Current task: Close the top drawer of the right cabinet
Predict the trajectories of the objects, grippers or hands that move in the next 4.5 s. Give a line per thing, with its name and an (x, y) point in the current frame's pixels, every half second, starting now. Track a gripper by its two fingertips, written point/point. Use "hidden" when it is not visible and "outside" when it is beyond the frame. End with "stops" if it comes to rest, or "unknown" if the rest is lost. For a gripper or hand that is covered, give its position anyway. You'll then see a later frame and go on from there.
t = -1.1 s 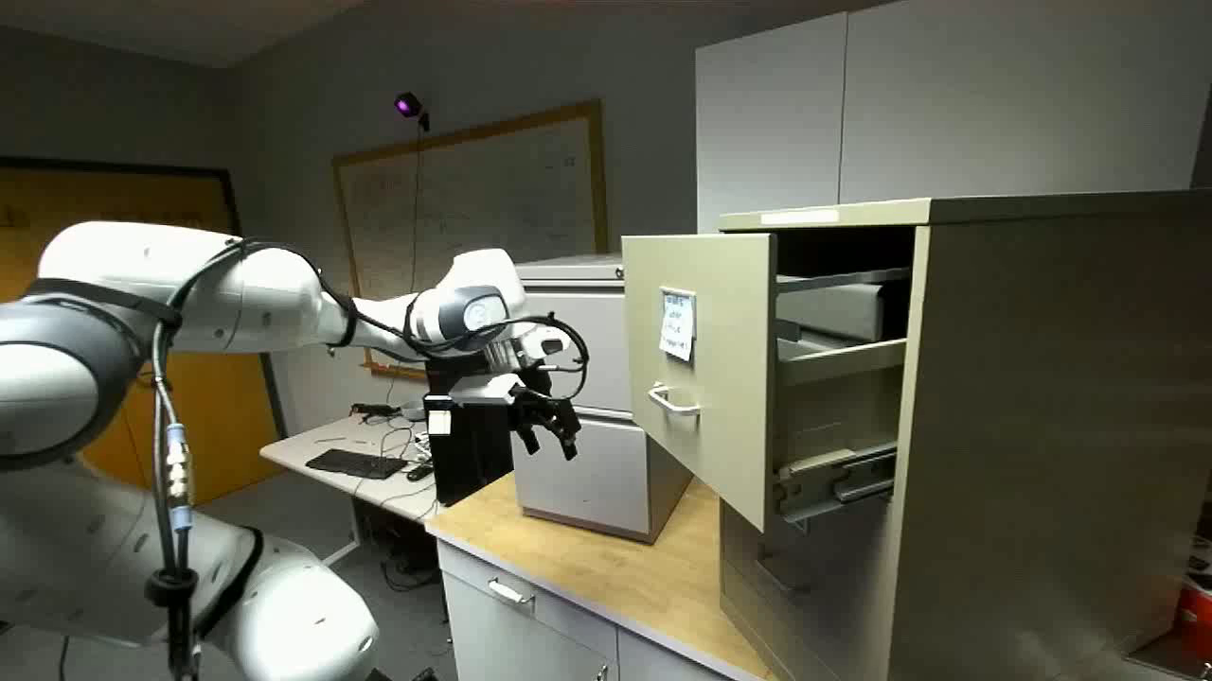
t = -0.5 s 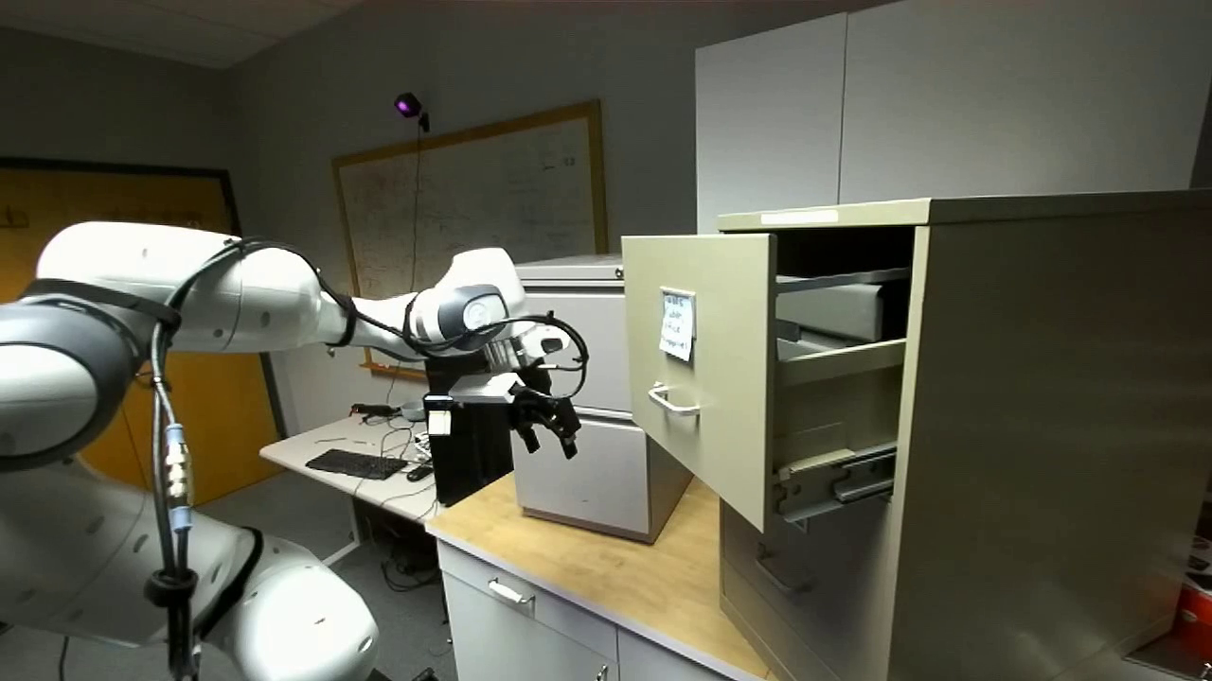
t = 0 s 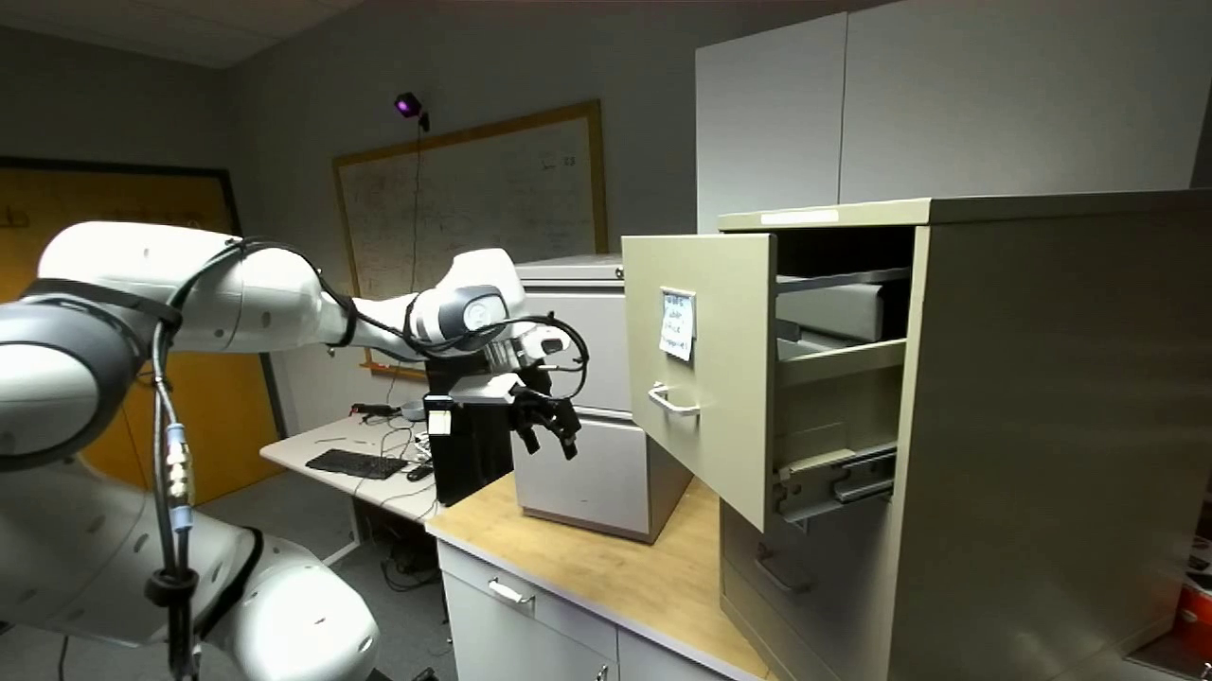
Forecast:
beige metal file drawer: (761, 363) (761, 363) (761, 363) (761, 363) (761, 363) (765, 363) (781, 360) (802, 356) (815, 352) (820, 350)
gripper: (570, 456)/(535, 451) (582, 443)/(548, 444) (578, 420)/(558, 425) (590, 392)/(587, 394) (627, 360)/(627, 360) (647, 340)/(647, 340) (669, 339)/(669, 339) (703, 335)/(703, 335) (718, 333)/(717, 333) (730, 332)/(730, 332)

